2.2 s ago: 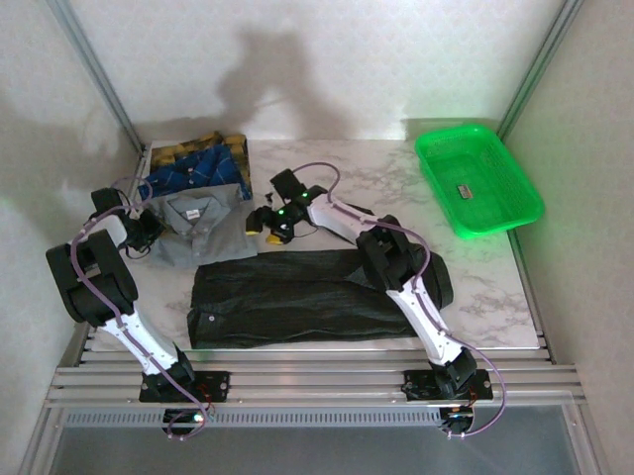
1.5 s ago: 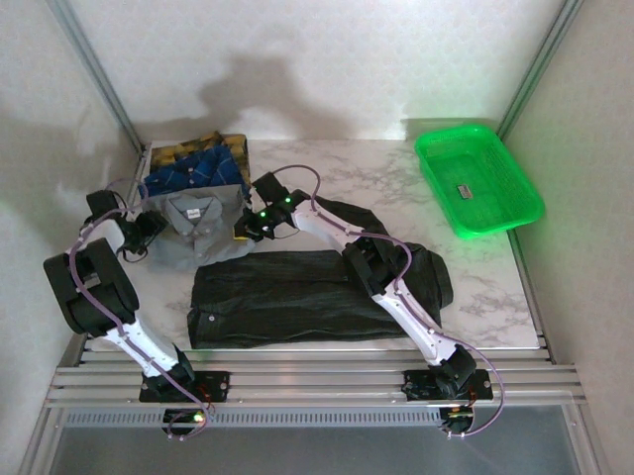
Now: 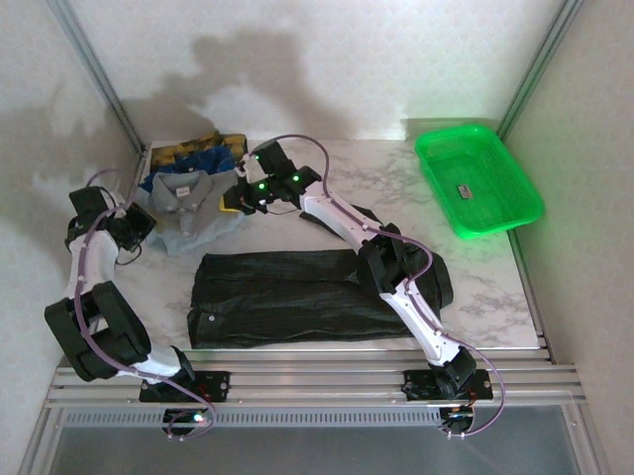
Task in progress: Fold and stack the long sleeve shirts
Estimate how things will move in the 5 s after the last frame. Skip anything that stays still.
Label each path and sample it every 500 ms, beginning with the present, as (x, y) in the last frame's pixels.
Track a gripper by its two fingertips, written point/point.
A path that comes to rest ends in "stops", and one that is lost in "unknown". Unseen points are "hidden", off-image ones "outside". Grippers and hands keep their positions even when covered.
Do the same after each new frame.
grey collared shirt: (189, 210) (185, 182) (183, 143) (193, 163) (193, 175) stops
robot's left gripper: (152, 223)/(152, 222) (137, 174)/(138, 174) (131, 139)/(131, 138) (153, 160)/(154, 160) (124, 161)/(140, 139) (203, 141)/(218, 132) (217, 166)/(241, 160) (233, 174)/(257, 178) (241, 158)/(243, 158) (229, 146)/(231, 146) (219, 145)/(240, 134)
robot's right gripper: (222, 209)/(224, 209) (217, 188)/(218, 188) (220, 143)/(221, 143) (229, 174)/(231, 175) (281, 168)/(296, 178) (308, 190)/(326, 197) (314, 211)/(331, 217) (311, 214)/(328, 220) (310, 219)/(327, 224) (312, 223)/(329, 228) (311, 226)/(327, 231)

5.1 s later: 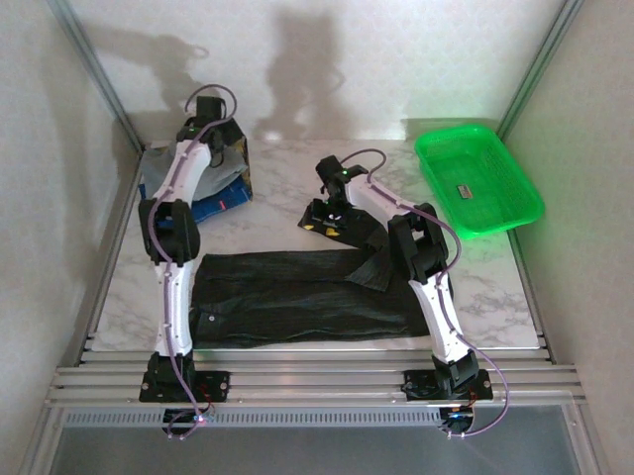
robot's left gripper: (210, 146)/(233, 131) (134, 163)/(159, 137) (155, 196)/(175, 173) (162, 185)/(180, 163) (125, 143)/(146, 114) (121, 175)/(144, 144) (158, 209)/(182, 181) (166, 247)/(190, 220) (176, 265)/(204, 239) (227, 269)/(255, 250) (227, 279)/(256, 262)
robot's right gripper: (309, 228)/(327, 233) (309, 222)/(329, 227) (317, 214)/(336, 218) (319, 216)/(332, 219) (311, 211)/(312, 212) (260, 221)/(261, 221) (239, 280)/(240, 280) (217, 280)/(234, 280) (293, 247)/(316, 251) (353, 272)/(363, 276) (367, 259)/(374, 261)

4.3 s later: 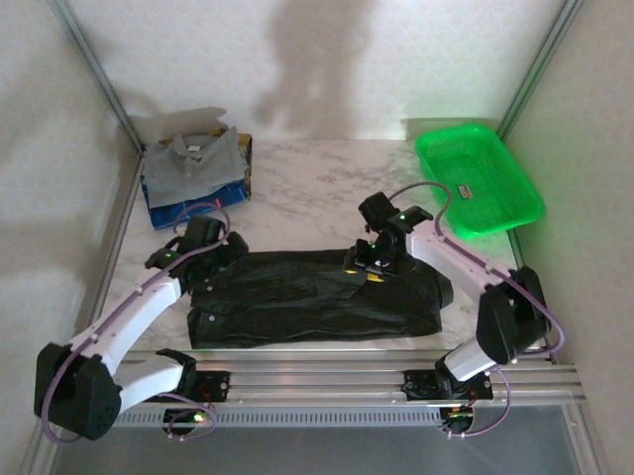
black pinstriped shirt: (318, 295) (319, 292) (320, 288) (320, 287) (320, 287) (317, 288) (311, 282) (293, 256) (301, 249) (308, 241) (314, 237)
robot's left gripper: (208, 268)/(237, 246) (230, 279)/(258, 261) (229, 268)/(259, 250) (260, 247)/(291, 233) (247, 260)/(277, 247) (250, 253)/(279, 239) (228, 272)/(256, 253) (244, 291)/(271, 270) (228, 261)/(257, 242) (230, 283)/(259, 271) (261, 280)/(292, 269)
robot's right gripper: (350, 271)/(367, 276) (367, 266)/(373, 269) (381, 258)/(390, 260) (351, 260)/(353, 261) (370, 273)/(373, 274) (389, 262)/(402, 266) (381, 265)/(389, 270) (331, 181)/(340, 191) (312, 224)/(327, 232) (315, 276)/(328, 281) (339, 243)/(357, 250)

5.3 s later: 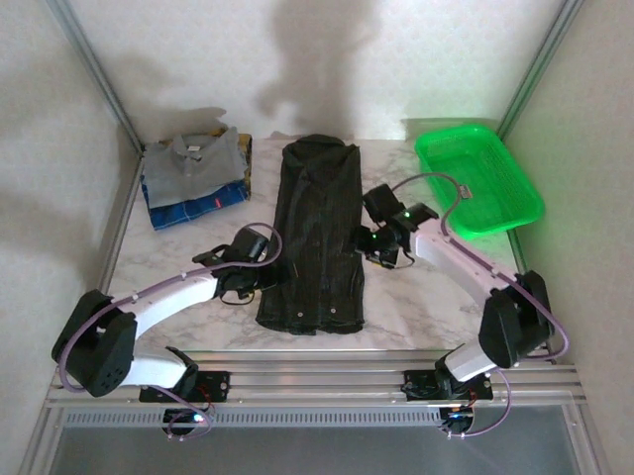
black pinstriped shirt: (316, 237) (316, 237) (317, 237) (319, 236) (316, 222) (316, 216) (315, 211) (315, 206) (316, 205) (316, 203) (316, 198)
robot's left gripper: (260, 286)/(290, 274) (266, 300)/(296, 294) (275, 300)/(293, 297) (286, 299)/(287, 299) (284, 263)/(284, 263) (286, 239)/(286, 238) (280, 242)/(291, 233) (254, 242)/(276, 224) (279, 271)/(293, 261) (293, 252)/(296, 250) (298, 235)/(299, 235)
robot's right gripper: (348, 253)/(372, 262) (349, 309)/(372, 318) (346, 313)/(364, 320) (348, 314)/(348, 314) (338, 277)/(338, 277) (338, 241)/(338, 241) (336, 237)/(343, 241) (350, 230)/(368, 240) (334, 265)/(348, 272) (335, 259)/(335, 260) (329, 234)/(329, 234)

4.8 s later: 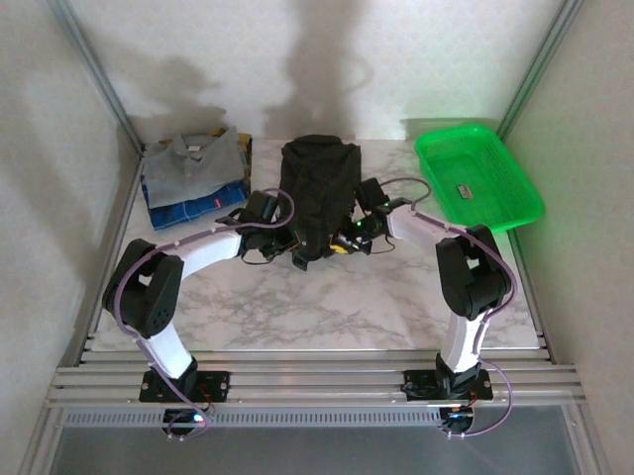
robot's left gripper: (295, 243)/(296, 243) (300, 223)/(300, 222) (294, 227)/(299, 221) (296, 218)/(308, 200) (302, 210)/(309, 189) (299, 194)/(299, 172) (301, 168)/(299, 144) (275, 143)/(287, 113) (304, 219)/(307, 215) (309, 250)/(312, 249) (305, 256)/(310, 253)
robot's right gripper: (333, 248)/(333, 248) (330, 223)/(330, 223) (331, 218)/(332, 219) (328, 191)/(340, 203) (346, 225)/(350, 227) (337, 241)/(338, 242) (337, 243)/(339, 244) (336, 225)/(339, 226) (340, 211)/(342, 213) (322, 181)/(327, 185) (332, 176)/(341, 182)

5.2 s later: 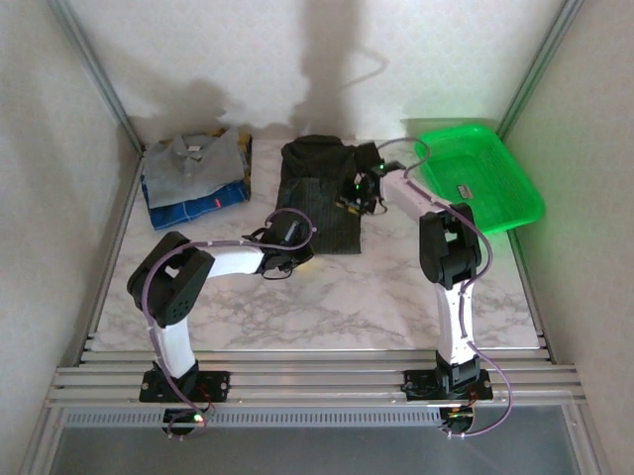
black pinstriped shirt: (316, 197) (328, 214) (367, 271) (373, 275) (377, 276) (378, 274) (376, 272) (359, 268) (326, 268) (306, 268) (311, 269)
robot's left gripper: (303, 256)/(308, 253) (269, 257)/(275, 254) (289, 218)/(295, 214) (269, 220)/(288, 208) (296, 241)/(319, 235) (312, 237)/(332, 237) (322, 244)/(325, 244) (304, 233)/(304, 233) (269, 230)/(269, 230) (280, 221)/(281, 221) (300, 226)/(300, 226)
robot's right gripper: (339, 204)/(349, 208) (344, 253)/(351, 256) (311, 291)/(320, 300) (339, 246)/(347, 251) (369, 283)/(376, 286) (371, 281)/(376, 284) (371, 280)/(376, 282) (350, 273)/(355, 276) (328, 256)/(333, 259) (299, 255)/(299, 255) (315, 247)/(316, 248)

